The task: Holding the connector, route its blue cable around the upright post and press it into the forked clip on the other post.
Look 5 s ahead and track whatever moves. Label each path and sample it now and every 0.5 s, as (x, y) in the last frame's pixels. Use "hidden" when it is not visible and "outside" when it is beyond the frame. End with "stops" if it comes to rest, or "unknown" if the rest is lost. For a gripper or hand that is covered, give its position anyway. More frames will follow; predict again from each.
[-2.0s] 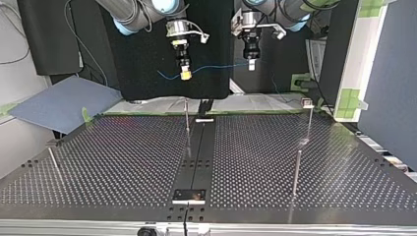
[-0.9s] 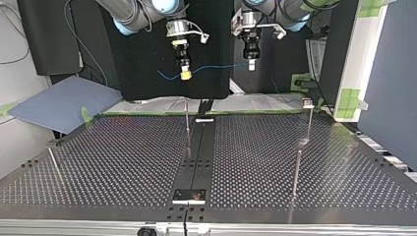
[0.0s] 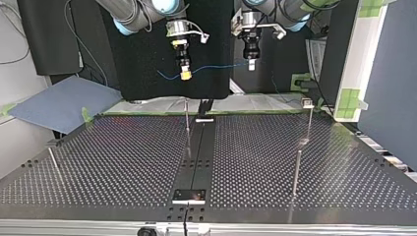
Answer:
robot's left gripper: (251, 68) (251, 68) (251, 68) (251, 68) (251, 68) (251, 68) (251, 68) (251, 68) (252, 66) (252, 66) (260, 65)

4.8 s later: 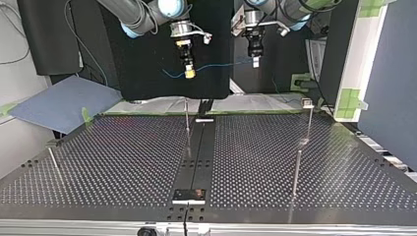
blue cable: (232, 65) (234, 73) (238, 84) (243, 96) (249, 108) (258, 123) (267, 138) (271, 153) (274, 163) (274, 167) (274, 171)
robot's left gripper: (256, 65) (262, 69) (270, 82) (280, 97) (297, 109) (321, 128) (334, 152) (345, 167) (348, 184) (356, 202) (350, 197)
robot's right gripper: (190, 73) (196, 88) (194, 98) (191, 108) (191, 119) (192, 134) (202, 144) (205, 159) (207, 159) (206, 157) (207, 155)

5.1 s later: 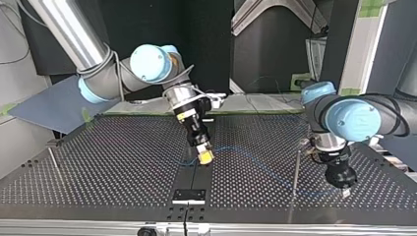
blue cable: (274, 171) (271, 164) (269, 158) (267, 155) (264, 149) (258, 141) (255, 134) (252, 131) (250, 128) (248, 125) (245, 121)
robot's left gripper: (347, 194) (330, 179) (322, 174) (309, 171) (306, 169) (306, 168) (303, 166) stops
robot's right gripper: (208, 155) (211, 150) (211, 144) (209, 136) (206, 123) (206, 113) (205, 106) (202, 101) (199, 91) (192, 81) (179, 76)

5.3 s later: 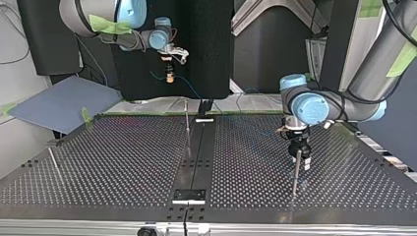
blue cable: (243, 120) (243, 120) (246, 119) (250, 119) (254, 119) (258, 120) stops
robot's left gripper: (302, 164) (301, 164) (302, 164) (302, 163) (303, 163) (303, 161) (303, 159) (305, 150) (316, 139) (330, 148) (344, 165)
robot's right gripper: (171, 78) (169, 74) (167, 75) (163, 75) (159, 77) (158, 85) stops

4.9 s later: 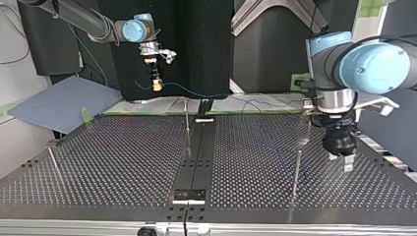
robot's left gripper: (342, 162) (342, 159) (302, 141) (301, 128) (307, 123) (308, 123) (307, 123) (296, 120) (271, 113) (253, 119) (268, 130)

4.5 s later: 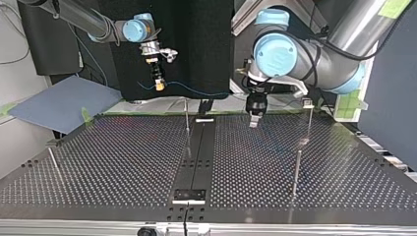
robot's left gripper: (253, 119) (268, 130) (279, 144) (284, 146) (280, 138) (282, 143) (281, 145) (274, 151) (279, 163) (277, 165) (267, 158)

